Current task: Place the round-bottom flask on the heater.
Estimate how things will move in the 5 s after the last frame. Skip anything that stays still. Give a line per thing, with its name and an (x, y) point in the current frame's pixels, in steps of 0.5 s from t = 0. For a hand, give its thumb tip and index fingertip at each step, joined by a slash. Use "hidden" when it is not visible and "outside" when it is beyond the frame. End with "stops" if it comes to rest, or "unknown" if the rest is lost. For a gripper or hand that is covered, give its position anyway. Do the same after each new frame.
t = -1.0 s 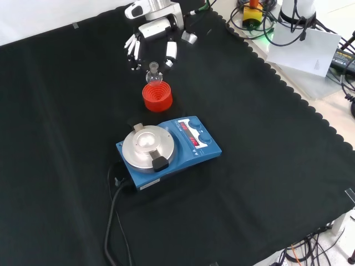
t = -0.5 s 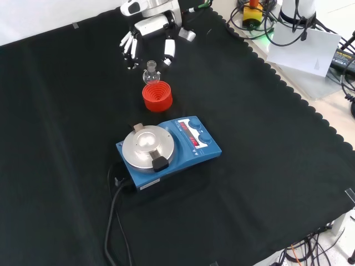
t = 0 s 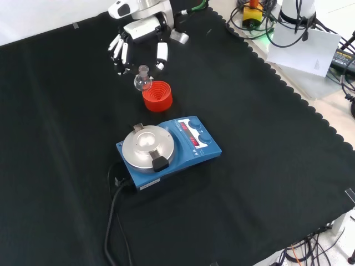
clear glass round-bottom flask: (143, 79) (135, 95) (135, 116) (145, 123) (150, 127) (149, 131) (148, 134) (147, 134) (146, 136) stops
white and black robot hand: (150, 74)/(137, 71) (143, 90)/(129, 88) (143, 110)/(128, 110) (152, 117)/(137, 118) (158, 121)/(144, 122) (156, 125)/(143, 126) (155, 127)/(142, 129) (155, 128)/(141, 130) (153, 128)/(136, 132) (154, 126)/(129, 132) (157, 123)/(125, 131)

